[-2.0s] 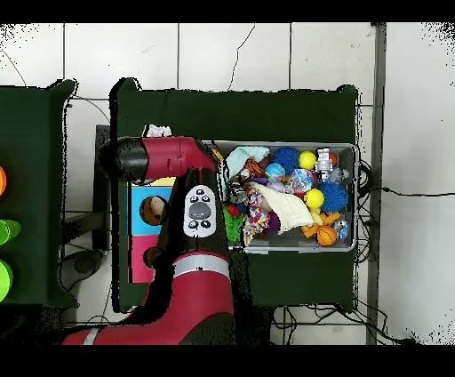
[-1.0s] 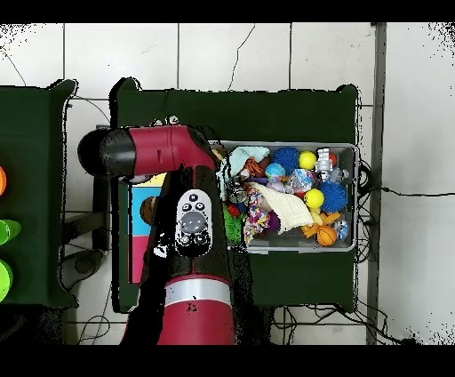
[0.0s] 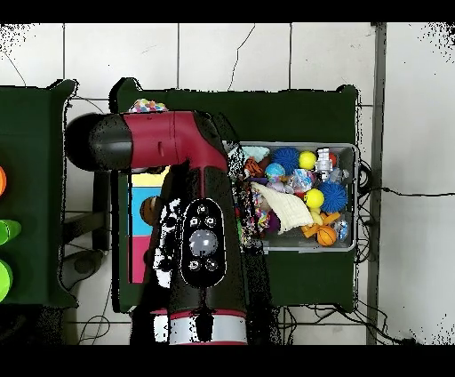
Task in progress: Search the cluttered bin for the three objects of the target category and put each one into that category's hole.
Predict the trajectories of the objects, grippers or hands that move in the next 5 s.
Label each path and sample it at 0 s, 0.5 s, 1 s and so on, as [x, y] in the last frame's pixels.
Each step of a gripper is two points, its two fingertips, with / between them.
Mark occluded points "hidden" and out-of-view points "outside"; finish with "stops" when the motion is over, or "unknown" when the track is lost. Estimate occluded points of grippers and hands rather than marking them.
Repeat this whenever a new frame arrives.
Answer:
gripper: [145, 136]/[161, 136] [148, 133]/[165, 134] [147, 120]/[164, 121] [147, 84]/[163, 84] [156, 81]/[171, 80] [162, 94]/[175, 94] [170, 103]/[170, 103] [169, 118]/[172, 118] [161, 114]/[174, 114] [156, 108]/[170, 108] [144, 107]/[159, 107]

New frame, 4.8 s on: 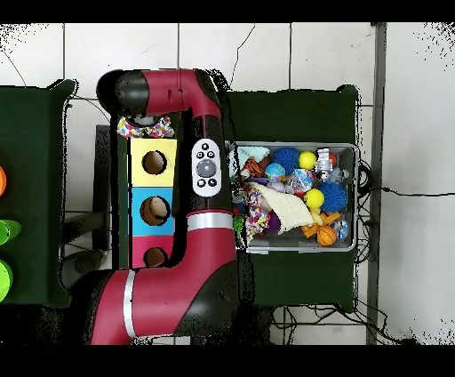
multicolored polka-dot cloth: [146, 122] [146, 122] [142, 123] [140, 124] hidden hidden hidden hidden hidden [157, 141] hidden
gripper: [148, 105]/[163, 106] [142, 111]/[156, 111] [140, 125]/[154, 124] [143, 126]/[154, 125] [149, 122]/[149, 122] [142, 108]/[142, 108] [120, 71]/[120, 71] [122, 79]/[122, 79] [151, 116]/[151, 116] [167, 135]/[167, 135] [162, 131]/[162, 131]

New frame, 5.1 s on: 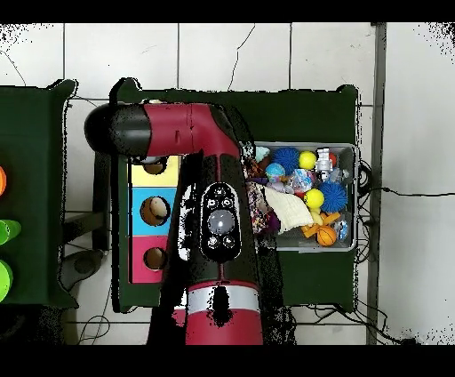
gripper: [160, 133]/[160, 133] [158, 148]/[158, 148] [157, 156]/[157, 156] [156, 158]/[156, 158] [159, 162]/[159, 162] [159, 162]/[159, 162] [155, 162]/[163, 162] [152, 163]/[161, 162] [143, 147]/[157, 146] [137, 129]/[154, 128] [149, 96]/[149, 96]

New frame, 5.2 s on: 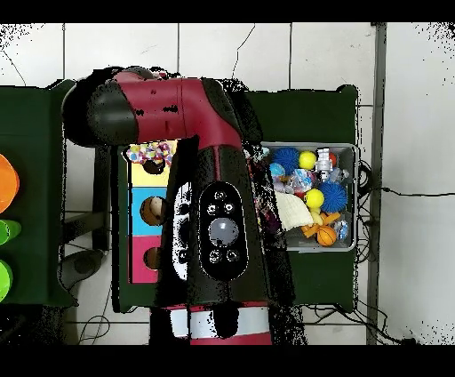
gripper: [146, 75]/[146, 75] [141, 54]/[141, 54] [141, 78]/[141, 78] [149, 103]/[149, 103] [159, 138]/[159, 138] [157, 134]/[157, 134] [154, 130]/[154, 130] [160, 127]/[160, 127] [162, 132]/[162, 132] [165, 152]/[165, 152] [166, 155]/[166, 155]

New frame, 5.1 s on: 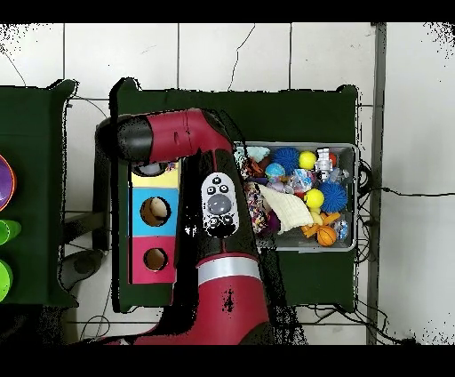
gripper: [165, 155]/[165, 155] [159, 155]/[159, 155] [154, 152]/[154, 152] [154, 152]/[154, 152] [154, 151]/[154, 151] [154, 151]/[154, 151] [155, 151]/[155, 151] [155, 150]/[155, 150] [157, 148]/[157, 148] [173, 122]/[173, 122] [201, 116]/[201, 116]

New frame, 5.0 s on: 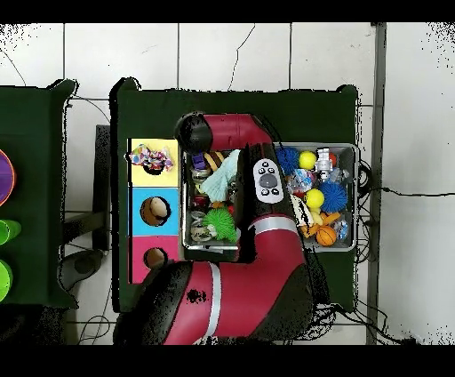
gripper: [200, 121]/[200, 121] [165, 109]/[165, 109] [120, 71]/[120, 71] [136, 71]/[136, 71] [198, 77]/[198, 77] [225, 85]/[243, 84] [241, 115]/[257, 113] [247, 142]/[263, 140] [259, 148]/[274, 146] [263, 161]/[278, 159] [252, 179]/[266, 177]

